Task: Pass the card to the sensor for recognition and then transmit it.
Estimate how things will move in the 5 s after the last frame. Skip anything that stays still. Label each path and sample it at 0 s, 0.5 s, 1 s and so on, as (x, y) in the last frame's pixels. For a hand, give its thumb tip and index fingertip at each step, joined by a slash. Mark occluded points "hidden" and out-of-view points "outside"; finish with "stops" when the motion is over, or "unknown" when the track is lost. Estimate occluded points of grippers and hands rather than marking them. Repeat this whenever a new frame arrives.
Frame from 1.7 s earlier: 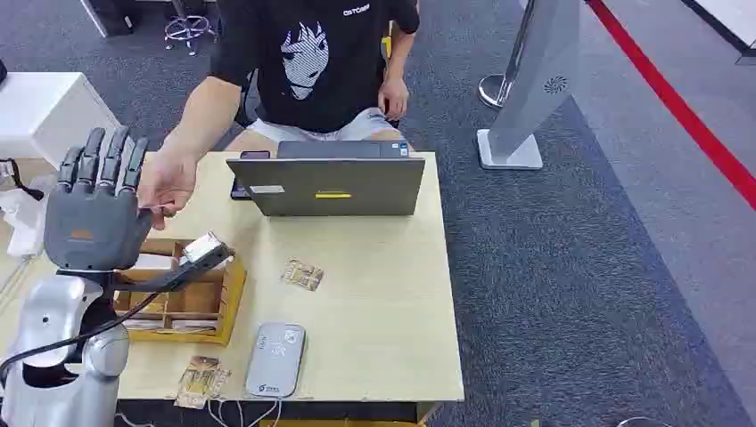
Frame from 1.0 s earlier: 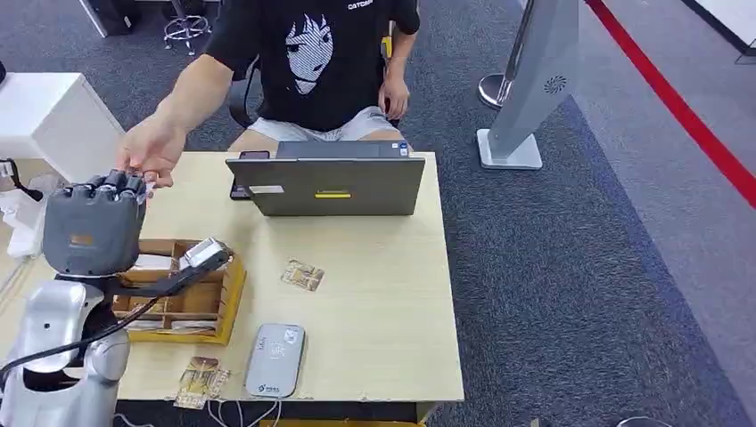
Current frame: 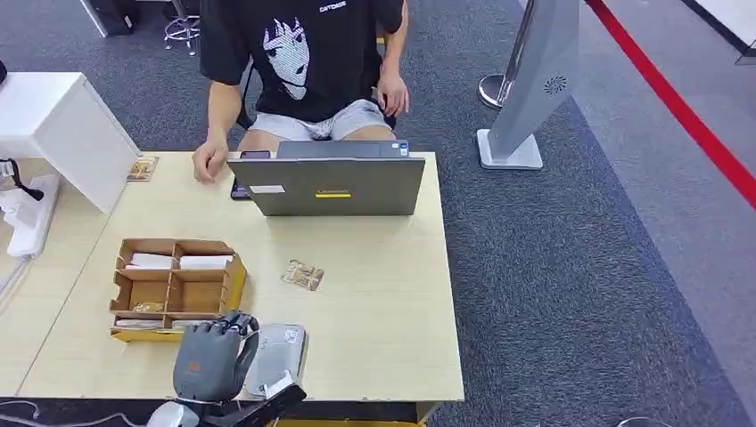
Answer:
white card: (237, 335) (229, 336) (221, 336) (182, 278) (163, 233) (167, 204) (189, 182) stops
robot hand: (254, 333)/(250, 321) (243, 334)/(240, 321) (233, 335)/(230, 321) (192, 279)/(192, 266) (169, 236)/(167, 222) (166, 242)/(165, 211) (176, 297)/(178, 231) (176, 339)/(182, 275) (175, 337)/(180, 272) (149, 338)/(159, 278) (122, 338)/(138, 283)
human hand on the left: (213, 172)/(209, 180) (208, 166)/(204, 175) (203, 159)/(198, 169) (182, 167)/(180, 178) (149, 189)/(157, 200) (163, 192)/(168, 201) (194, 165)/(183, 172) (222, 177)/(217, 191) (223, 171)/(215, 185) stops

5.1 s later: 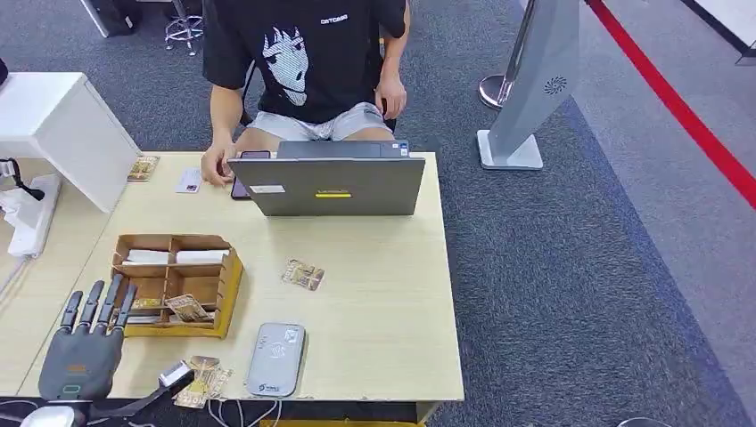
yellow cardboard organizer box: (176, 285) (176, 285) (176, 285) (177, 284) (177, 283) (178, 280) (181, 275) stops
gold patterned card: (147, 306) (147, 306) (147, 306) hidden hidden hidden (146, 292) (138, 251) (150, 181) (198, 136) (208, 142)
gold patterned card: (189, 309) (189, 309) (189, 309) (190, 307) (190, 305) (190, 305) (194, 301) stops
robot hand: (117, 339)/(134, 284) (111, 328)/(125, 275) (122, 323)/(137, 276) (137, 319)/(154, 269) (146, 316)/(161, 276) (145, 317)/(154, 298) (143, 305)/(150, 291) (137, 257)/(142, 240) (129, 215)/(133, 189) (137, 221)/(143, 177) outside
human hand on the left: (228, 172)/(221, 184) (228, 172)/(222, 184) (228, 172)/(222, 184) (228, 172)/(222, 184) (228, 172)/(222, 184) (228, 172)/(223, 184) (195, 168)/(189, 178) (129, 174)/(129, 185) (132, 175)/(142, 186) (191, 140)/(197, 147) (201, 143)/(208, 152)

